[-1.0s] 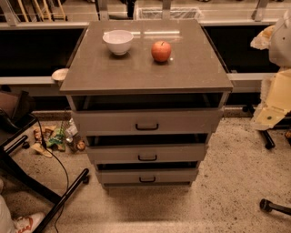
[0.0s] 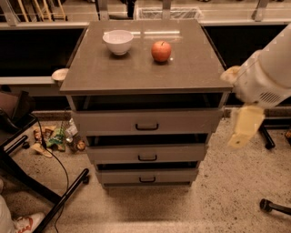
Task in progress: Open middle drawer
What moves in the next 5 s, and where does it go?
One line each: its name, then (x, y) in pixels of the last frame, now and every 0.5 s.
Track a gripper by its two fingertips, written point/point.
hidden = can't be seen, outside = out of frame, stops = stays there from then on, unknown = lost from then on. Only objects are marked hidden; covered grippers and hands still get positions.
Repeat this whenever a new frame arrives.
robot gripper: (221, 77)/(232, 146) (205, 94)/(216, 158) (198, 107)/(209, 169) (188, 124)/(199, 183) (179, 136)/(187, 191) (176, 137)/(185, 191) (171, 139)/(180, 188) (167, 140)/(176, 184) (164, 138)/(172, 179) (164, 138)/(170, 176) (164, 142)/(167, 173)

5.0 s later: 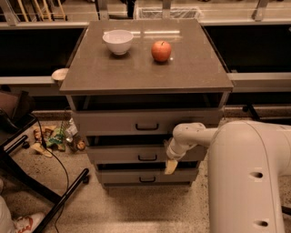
gray drawer with black handle: (147, 148) (147, 151) (147, 155) (147, 156) (147, 157) (147, 157) (147, 157) (147, 157) (148, 160) (148, 168) (148, 170)
robot gripper: (164, 142)/(167, 173) (164, 147)/(166, 169) (165, 156)/(167, 170) (165, 158)/(167, 171) (165, 158)/(167, 172) (165, 154)/(169, 176) (165, 148)/(172, 188) (168, 156)/(175, 196) (170, 165)/(175, 194) (171, 180)/(174, 194) (171, 181)/(174, 197)

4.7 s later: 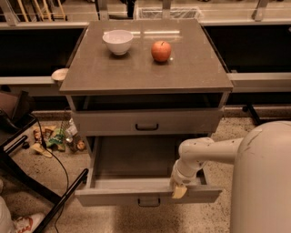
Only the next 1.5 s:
robot gripper: (171, 184)/(175, 198) (170, 179)/(174, 197) (172, 170)/(180, 202) (174, 162)/(185, 207)

